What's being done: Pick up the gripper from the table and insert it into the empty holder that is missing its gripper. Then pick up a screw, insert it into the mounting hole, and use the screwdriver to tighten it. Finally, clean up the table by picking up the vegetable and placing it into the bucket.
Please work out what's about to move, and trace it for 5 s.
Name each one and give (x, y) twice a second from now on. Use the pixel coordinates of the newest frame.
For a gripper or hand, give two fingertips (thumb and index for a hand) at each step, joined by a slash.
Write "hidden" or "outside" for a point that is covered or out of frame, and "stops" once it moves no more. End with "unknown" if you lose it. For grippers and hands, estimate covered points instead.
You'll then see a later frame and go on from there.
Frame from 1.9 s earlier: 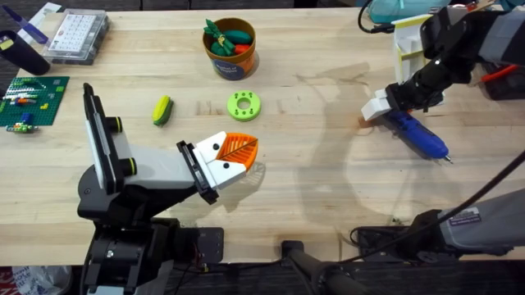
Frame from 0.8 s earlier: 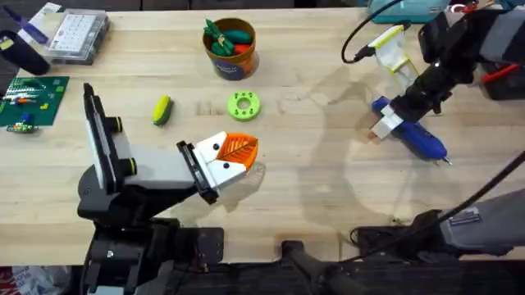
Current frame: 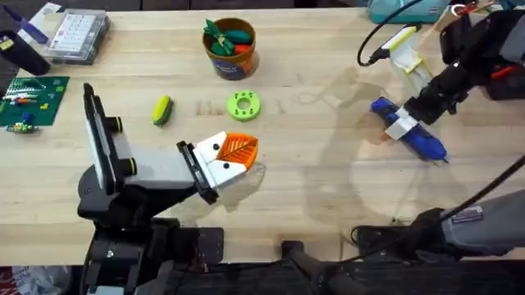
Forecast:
blue electric screwdriver: (409, 129) (409, 129) (410, 130) (410, 125) (409, 109) (405, 89) (396, 62) (387, 34) (391, 37) (381, 44) (257, 37)
right gripper: (383, 138)/(406, 112) (378, 135)/(403, 111) (381, 129)/(400, 110) (383, 118)/(400, 101) (384, 100)/(404, 81) (384, 90)/(407, 68) outside outside outside (397, 3)/(416, 0) (235, 10)/(242, 0)

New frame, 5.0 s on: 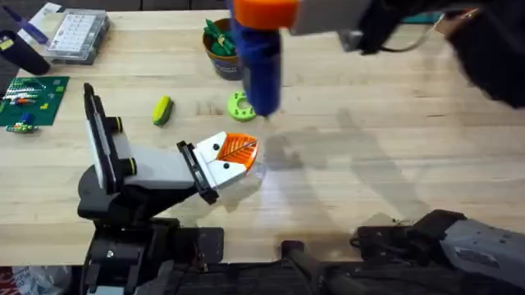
blue electric screwdriver: (257, 37) (199, 53) (179, 59) (174, 64) (170, 67) (168, 70) (169, 71) (170, 72) (171, 73) (174, 76) (176, 78)
right gripper: (235, 10)/(242, 0) (156, 11)/(174, 0) (135, 34)/(157, 5) (141, 55)/(159, 8) (144, 67)/(159, 14) (145, 73)/(159, 20) (147, 75)/(160, 23) (148, 76)/(161, 25) (149, 77)/(162, 27) (153, 80)/(166, 30) (155, 83)/(169, 34)

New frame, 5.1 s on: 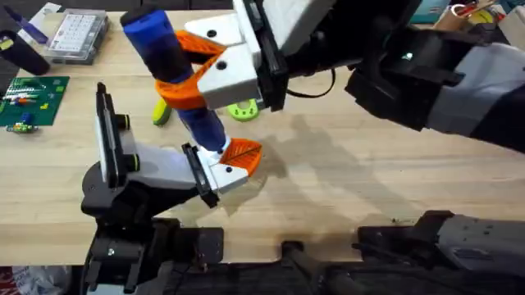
blue electric screwdriver: (176, 79) (178, 81) (180, 83) (181, 84) (181, 75) (182, 69) (183, 67) (183, 70) (183, 70) (211, 71) (209, 67)
left gripper: (261, 144)/(262, 147) (262, 145)/(262, 147) (262, 145)/(262, 147) (262, 145)/(262, 147) (262, 145)/(262, 147) (262, 146)/(263, 147) (262, 147)/(263, 149) (263, 148)/(264, 150) (263, 149)/(264, 151) (261, 147)/(264, 151) (250, 136)/(257, 143)
right gripper: (156, 84)/(169, 34) (158, 86)/(171, 36) (160, 89)/(172, 39) (162, 91)/(174, 41) (159, 75)/(173, 33) (159, 65)/(173, 29) (159, 62)/(174, 29) (160, 66)/(173, 33) (161, 66)/(174, 34) (192, 66)/(205, 31) (234, 66)/(249, 33)

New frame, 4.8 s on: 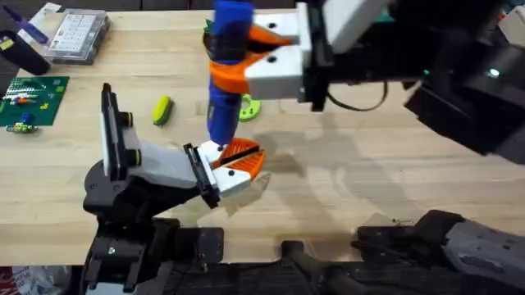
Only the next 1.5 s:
blue electric screwdriver: (228, 72) (180, 60) (130, 51) (86, 52)
left gripper: (259, 145)/(263, 151) (236, 122)/(248, 131) (213, 103)/(233, 113) (193, 97)/(219, 103)
right gripper: (210, 66)/(223, 29) (270, 66)/(287, 38) (325, 68)/(348, 48) (354, 79)/(385, 62)
human hand: outside outside (99, 25)/(124, 12) (90, 78)/(135, 54)

